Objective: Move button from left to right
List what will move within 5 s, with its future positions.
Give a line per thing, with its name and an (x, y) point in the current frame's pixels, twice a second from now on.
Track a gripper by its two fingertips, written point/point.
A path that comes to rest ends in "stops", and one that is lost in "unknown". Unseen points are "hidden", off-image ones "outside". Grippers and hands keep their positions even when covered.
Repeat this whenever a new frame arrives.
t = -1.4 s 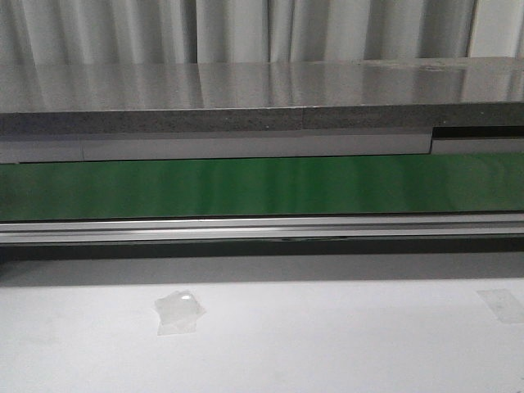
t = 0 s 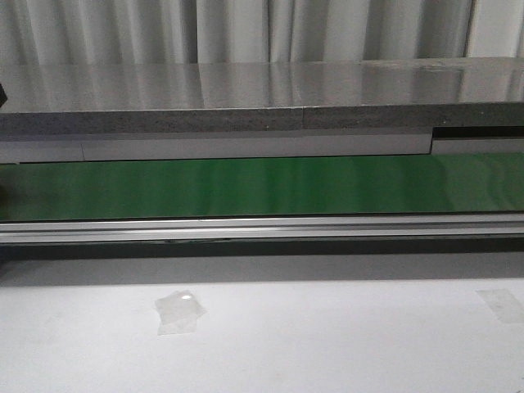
black push button with yellow cap: hidden hidden (47, 179) (87, 179) (128, 178) (168, 178) (209, 177) (247, 176) (287, 175) (327, 174) (368, 173)

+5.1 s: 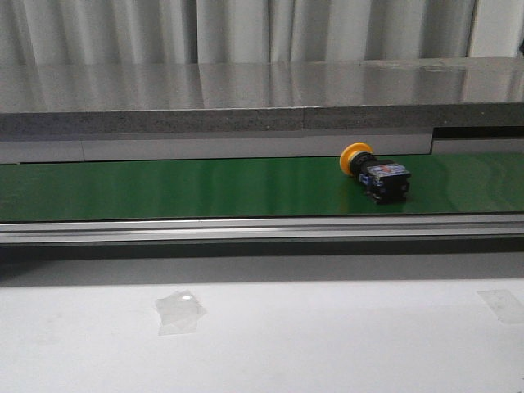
black push button with yellow cap: (377, 173) (418, 172) (458, 171) (468, 163) hidden hidden hidden hidden hidden hidden hidden
robot's right gripper: outside (475, 109)/outside (451, 159)/(507, 160) (462, 179)/(493, 179) (503, 91)/outside outside outside outside outside outside outside

